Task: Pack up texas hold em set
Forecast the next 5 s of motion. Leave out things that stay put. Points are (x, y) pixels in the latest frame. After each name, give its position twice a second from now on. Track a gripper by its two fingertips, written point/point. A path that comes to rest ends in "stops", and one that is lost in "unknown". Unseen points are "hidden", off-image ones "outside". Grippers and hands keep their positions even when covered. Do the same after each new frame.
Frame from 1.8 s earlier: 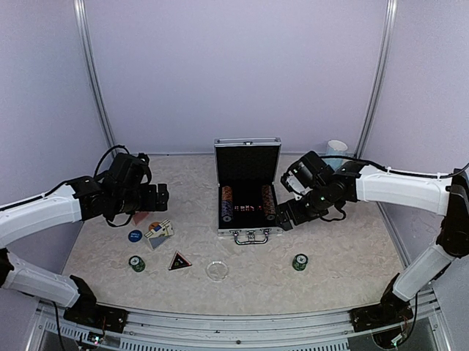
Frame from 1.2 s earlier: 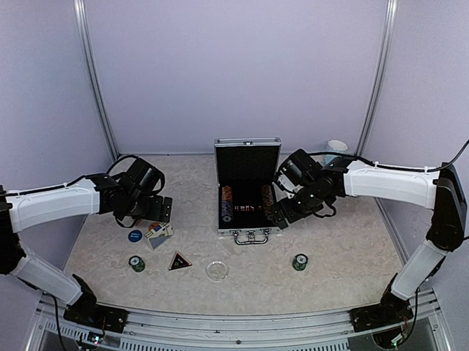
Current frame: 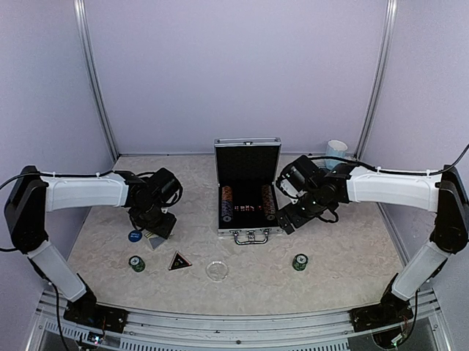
blue card deck: (158, 234) (159, 234) (161, 233) (183, 216) (225, 192) (250, 195) (250, 204) (249, 212) (249, 215) stops
robot's left gripper: (154, 226)/(169, 233) (155, 227)/(166, 232) (159, 229)/(164, 231) (182, 209)/(187, 212) (229, 185)/(232, 189) (253, 189)/(254, 194) (254, 198)/(255, 203) (252, 208)/(253, 213) (254, 210)/(254, 215) (254, 213)/(255, 218) (253, 209)/(255, 222)
robot's right gripper: (280, 226)/(304, 210) (280, 224)/(305, 208) (280, 224)/(305, 208) (286, 217)/(311, 202) (300, 206)/(327, 194) (306, 209)/(333, 198) (307, 211)/(334, 201) (305, 212)/(333, 202) stops

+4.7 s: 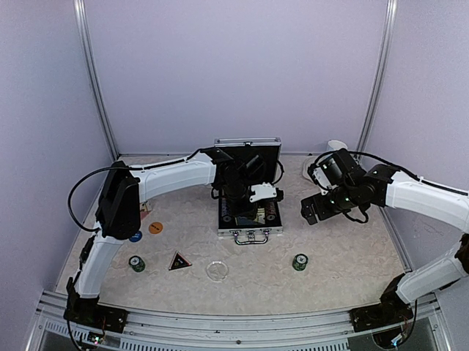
robot's left gripper: (254, 213)/(254, 219) (253, 206)/(255, 222) (250, 204)/(253, 220) (244, 186)/(250, 207) (243, 180)/(252, 201) (241, 171)/(253, 188) (243, 178)/(254, 195) (248, 185)/(255, 203) (245, 190)/(252, 207) (241, 183)/(250, 202) (208, 170)/(228, 194)
robot's right gripper: (303, 213)/(330, 203) (303, 214)/(329, 204) (302, 214)/(329, 204) (301, 216)/(328, 205) (295, 220)/(321, 209) (293, 220)/(319, 209) (291, 219)/(317, 208) (291, 222)/(317, 210) (289, 222)/(315, 211) (287, 224)/(314, 212) (285, 223)/(310, 210)

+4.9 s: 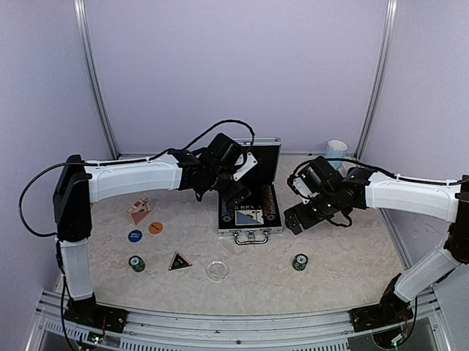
red card deck: (139, 211) (139, 211) (139, 211) (139, 211) (139, 211) (141, 212) (157, 197) (180, 191) (204, 197) (223, 209) (239, 220)
robot's left gripper: (227, 169)/(244, 194) (149, 168)/(174, 182) (121, 185)/(146, 191) (129, 197)/(148, 202) (136, 202)/(148, 205) (141, 204)/(145, 205) (150, 191)/(155, 192) (183, 179)/(188, 181) (214, 187)/(218, 189) (231, 198)/(234, 200) (244, 211)/(245, 215)
robot's right gripper: (286, 225)/(311, 211) (283, 221)/(307, 205) (281, 214)/(305, 199) (281, 213)/(306, 197) (281, 213)/(306, 197) (282, 213)/(306, 197) (279, 214)/(302, 198) (265, 219)/(284, 194) (247, 209)/(266, 180) (258, 214)/(268, 190) (260, 222)/(261, 202)

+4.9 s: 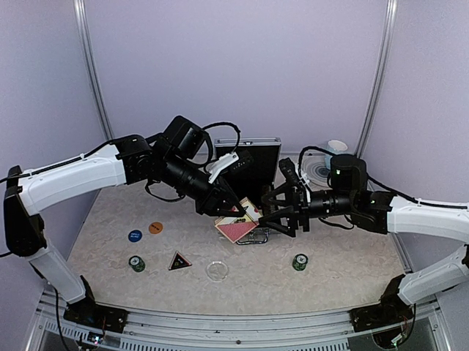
red card deck: (239, 220) (240, 222) (242, 223) (242, 223) (242, 225) (243, 223) (248, 206) (251, 194) (250, 190) stops
robot's left gripper: (242, 209)/(244, 213) (245, 213)/(246, 217) (246, 213)/(247, 217) (246, 213)/(247, 218) (246, 212)/(248, 218) (233, 195)/(245, 217) (187, 168)/(208, 179) (169, 164)/(192, 170) (166, 164)/(189, 169) stops
robot's right gripper: (260, 221)/(262, 200) (258, 230)/(256, 215) (260, 228)/(257, 217) (260, 227)/(258, 219) (260, 225)/(259, 222) (261, 223)/(260, 221) (262, 203)/(264, 202) (262, 199)/(265, 200) (256, 191)/(259, 192) (251, 191)/(254, 193) (251, 192)/(254, 193)

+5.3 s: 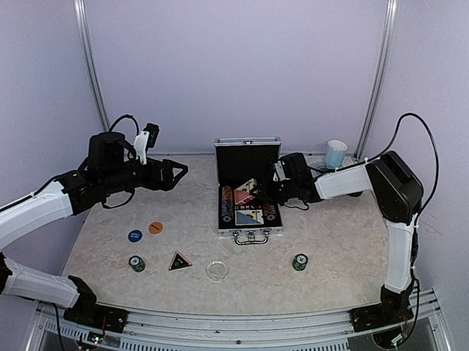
robot's left gripper: (163, 165)/(186, 168) (163, 164)/(186, 168) (163, 166)/(186, 169) (163, 166)/(185, 169) (163, 164)/(185, 167) (152, 170)/(177, 171) (147, 190)/(174, 191) (154, 195)/(182, 197) (157, 194)/(184, 196) (160, 198)/(187, 200) (163, 199)/(189, 202)
robot's right gripper: (251, 192)/(256, 195) (249, 190)/(261, 196) (249, 184)/(264, 189) (242, 191)/(258, 194) (240, 195)/(258, 198) (243, 183)/(267, 182) (263, 203)/(286, 194) (281, 220)/(308, 211) (292, 232)/(320, 226) (280, 258)/(307, 245) (286, 270)/(312, 257)

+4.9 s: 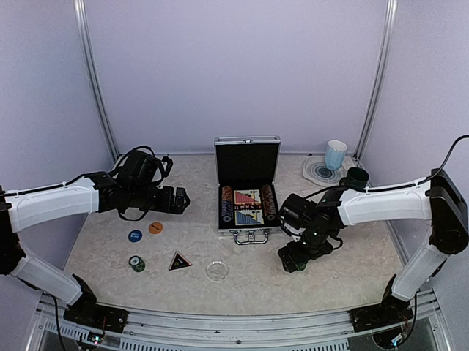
green poker chip stack: (300, 262) hidden hidden hidden hidden hidden hidden hidden (289, 260) stops
robot's left gripper: (162, 199)/(189, 202) (163, 200)/(189, 203) (163, 200)/(189, 203) (163, 200)/(189, 203) (163, 200)/(189, 203) (163, 200)/(189, 204) (163, 200)/(189, 204) (163, 201)/(190, 203) (175, 206)/(201, 206) (197, 215)/(221, 212) (213, 219)/(234, 216)
robot's right gripper: (285, 268)/(312, 255) (285, 274)/(310, 261) (288, 271)/(305, 262) (288, 271)/(304, 262) (288, 271)/(306, 262) (289, 273)/(307, 264) (293, 272)/(303, 266) (291, 271)/(302, 265) (279, 260)/(289, 253) (277, 256)/(285, 249) (274, 252)/(283, 244)

